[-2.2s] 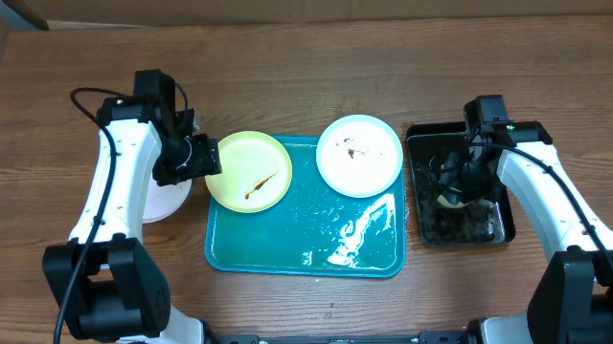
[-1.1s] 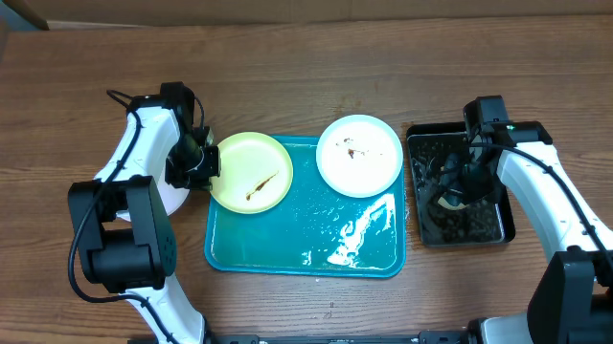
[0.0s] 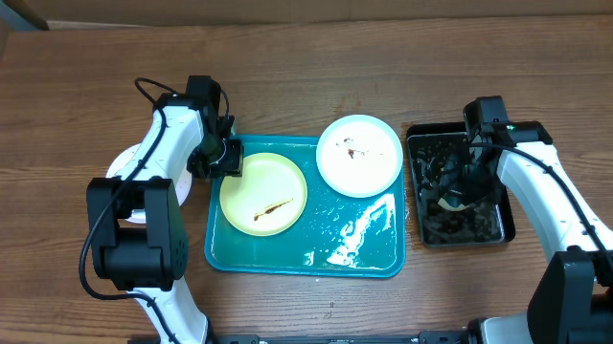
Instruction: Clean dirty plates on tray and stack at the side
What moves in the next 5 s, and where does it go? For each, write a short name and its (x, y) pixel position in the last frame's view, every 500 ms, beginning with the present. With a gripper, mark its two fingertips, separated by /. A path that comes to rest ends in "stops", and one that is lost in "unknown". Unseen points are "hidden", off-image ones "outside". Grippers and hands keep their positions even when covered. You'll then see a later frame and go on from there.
yellow plate: (263, 194) (267, 193) (271, 192) (281, 204) (295, 221) (297, 222) (298, 222) (299, 220) (299, 218) (303, 219) (303, 222)
green and yellow sponge: (452, 192) (452, 192) (452, 192) (408, 193) (340, 201) (304, 227) (295, 227) (310, 220) (325, 212) (333, 213) (350, 207)
robot's left gripper: (217, 175)/(239, 174) (222, 177)/(238, 177) (230, 193)/(230, 193) (237, 207)/(238, 207) (253, 227)/(253, 227) (256, 227)/(256, 227) (256, 227)/(256, 227) (258, 228)/(258, 228) stops
robot's right gripper: (460, 195)/(461, 195) (460, 195)/(461, 195) (460, 195)/(461, 195) (419, 190)/(419, 190) (338, 207)/(338, 207) (305, 237)/(305, 237) (302, 238)/(302, 238) (315, 228)/(316, 228) (331, 211)/(332, 211) (345, 217)/(346, 217) (356, 204)/(356, 205)

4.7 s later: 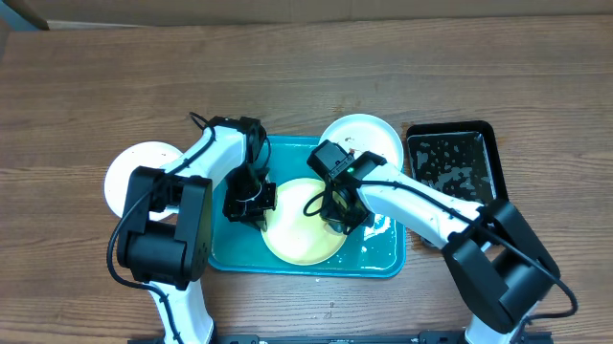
yellow plate: (305, 221) (303, 224) (279, 199) (255, 183) (244, 165) (248, 157) (236, 159) (218, 162) (174, 167) (146, 176) (148, 181)
green and yellow sponge: (335, 215) (360, 202) (426, 185) (453, 178) (451, 174) (448, 181) (447, 183) (447, 183) (447, 183) (447, 183) (443, 173)
robot's left gripper: (261, 230)/(262, 230) (259, 231)/(259, 231) (237, 202)/(237, 202) (210, 186)/(211, 186) (205, 173)/(205, 173) (219, 160)/(219, 160) (217, 158)/(217, 158) (191, 164)/(191, 164) (127, 183)/(127, 183) (100, 203)/(109, 196) (140, 194)/(157, 180)
robot's right gripper: (348, 218)/(349, 218) (372, 202)/(372, 202) (442, 187)/(442, 187) (463, 180)/(466, 181) (461, 172)/(463, 172) (458, 187)/(459, 188) (458, 187)/(459, 187) (457, 187)/(458, 187) (457, 187)/(458, 187) (457, 187)/(458, 187) (456, 180)/(457, 180)

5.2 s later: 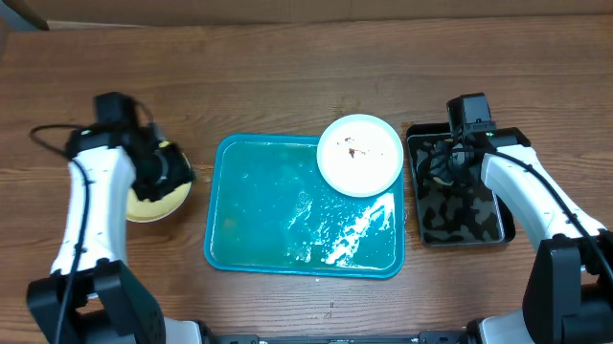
white plate: (359, 156) (359, 156) (358, 156) (357, 156) (357, 156) (357, 156) (357, 156) (354, 157) (351, 159) (346, 166) (334, 194)
green and yellow sponge: (440, 165) (431, 181) (428, 192) (429, 197) (434, 187) (435, 206) (441, 194) (442, 197) (444, 200) (445, 202) (440, 197)
black water tub: (460, 183) (459, 186) (460, 192) (462, 198) (465, 187) (467, 203) stops
robot's left gripper: (175, 187)/(194, 177) (203, 183)/(223, 177) (202, 184)/(222, 178) (202, 184)/(222, 179) (202, 185)/(222, 179) (202, 184)/(224, 178) (228, 166)/(256, 163) (284, 140)/(312, 147) (300, 166)/(323, 169) (303, 187)/(313, 187) (291, 199)/(292, 199)
robot's right gripper: (453, 170)/(454, 170) (425, 198)/(426, 198) (426, 202)/(427, 202) (432, 205)/(433, 205) (433, 197)/(434, 198) (441, 213)/(441, 213) (449, 197)/(450, 197) (453, 203)/(453, 203) (454, 207)/(454, 207) (454, 207)/(454, 207) (445, 201)/(445, 201)

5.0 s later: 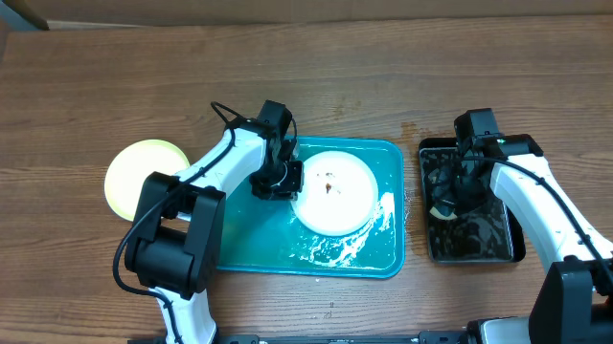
white plate: (334, 193) (338, 204) (346, 212) (346, 212) (346, 212) (346, 212) (347, 214) (349, 218) (349, 218) (349, 219) (339, 212)
green and yellow sponge: (443, 199) (386, 188) (343, 189) (334, 190) (328, 190) (327, 190) (327, 192) (337, 198) (357, 200) (377, 203) (415, 192)
robot's left gripper: (292, 199)/(293, 199) (297, 203)/(297, 203) (305, 209)/(305, 209) (305, 209)/(305, 209) (305, 209)/(305, 209) (305, 209)/(305, 209) (305, 209)/(305, 209) (308, 211)/(308, 211) (308, 212)/(308, 212) (307, 213)/(308, 213) (303, 210)/(303, 210)
robot's right gripper: (448, 202)/(449, 203) (372, 186)/(372, 186) (349, 199)/(349, 199) (335, 203)/(336, 203) (331, 196)/(332, 196) (328, 199)/(328, 199) (332, 197)/(333, 197) (345, 206)/(345, 206) (376, 224)/(377, 224) (389, 228)/(390, 228) (420, 187)/(421, 187)

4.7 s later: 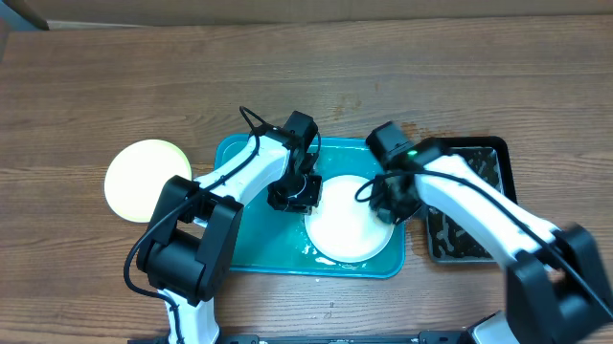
white plate: (349, 219) (331, 206) (290, 192) (268, 184) (265, 183) (265, 183) (265, 183) (265, 183) (262, 176) (254, 161) (247, 146)
green and yellow sponge: (386, 204) (440, 181) (454, 194) (438, 204) (440, 212) (422, 213) (434, 204) stops
black water tub: (470, 200) (470, 200) (470, 200) (460, 200) (469, 212) (453, 210) (466, 203) (466, 205) stops
robot's left gripper: (306, 213)/(307, 213) (290, 202)/(290, 202) (242, 181)/(243, 181) (223, 181)/(224, 181) (223, 181)/(223, 181) (223, 181)/(223, 181) (223, 181)/(223, 181) (223, 181)/(223, 181) (223, 181)/(223, 181) (223, 181)/(224, 181) (207, 157)/(207, 157)
robot's right gripper: (395, 209)/(395, 209) (457, 181)/(461, 183) (473, 198)/(475, 199) (435, 205)/(436, 206) (446, 222)/(446, 222) (430, 225)/(431, 225) (440, 212)/(440, 212) (443, 228)/(444, 228) (431, 214)/(434, 215) (438, 192)/(450, 195) (445, 185)/(457, 187)

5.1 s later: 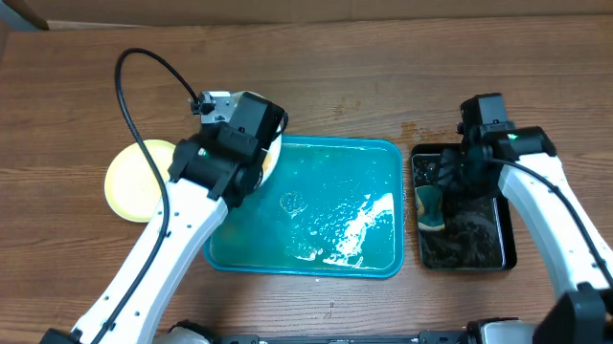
white plate: (245, 143) (252, 146) (259, 149) (262, 151) (220, 142) (137, 156) (144, 173) (147, 180) stops
robot's left gripper: (200, 149)/(201, 149) (242, 135)/(243, 135) (247, 133)/(247, 133) (242, 133)/(243, 133) (172, 143)/(172, 143) (99, 184)/(99, 183) (98, 207)/(119, 186) (127, 168)/(160, 148) (149, 218)/(198, 198) (155, 229)/(208, 220) (155, 230)/(208, 221)
robot's right gripper: (447, 182)/(460, 185) (482, 169)/(497, 175) (484, 168)/(501, 175) (482, 168)/(502, 175) (482, 168)/(502, 176) (481, 169)/(502, 176) (481, 170)/(502, 178) (461, 156)/(488, 163) (445, 181)/(492, 192) (465, 192)/(519, 197) (465, 198)/(519, 204)

